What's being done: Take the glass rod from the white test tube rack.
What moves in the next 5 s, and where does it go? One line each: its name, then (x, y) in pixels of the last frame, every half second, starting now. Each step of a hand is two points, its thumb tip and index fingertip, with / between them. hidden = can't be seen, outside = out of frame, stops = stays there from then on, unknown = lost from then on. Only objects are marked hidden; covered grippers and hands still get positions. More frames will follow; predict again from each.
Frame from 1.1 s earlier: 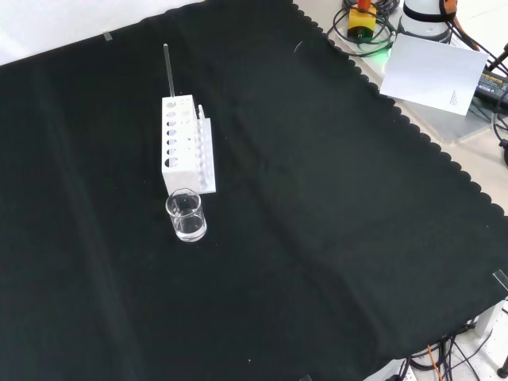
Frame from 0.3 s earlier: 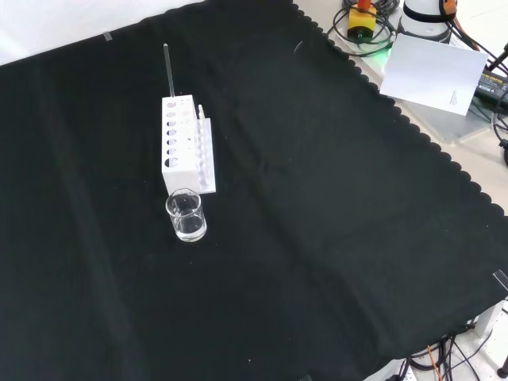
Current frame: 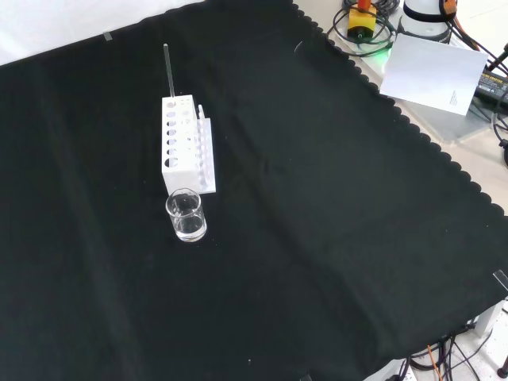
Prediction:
white robot hand: outside outside outside outside outside outside outside outside (181, 25)/(133, 20) (184, 37)/(140, 35) (185, 45)/(144, 44)

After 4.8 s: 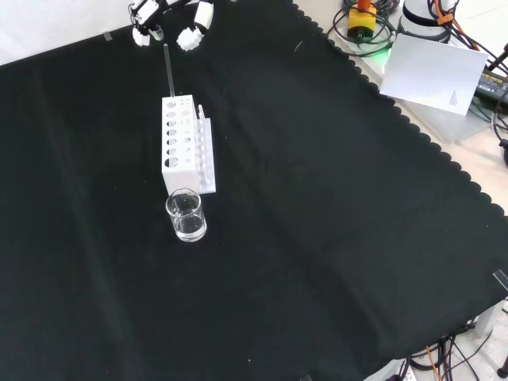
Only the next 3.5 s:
glass rod: (171, 88) (171, 88) (171, 88) (171, 88) (171, 88) (170, 86) (163, 67) (166, 47)
white robot hand: (186, 43)/(143, 41) (184, 49)/(145, 49) (181, 53)/(148, 54) (179, 54)/(154, 55) (176, 55)/(159, 56) (173, 52)/(160, 54) (166, 31)/(153, 28) (171, 7)/(157, 4)

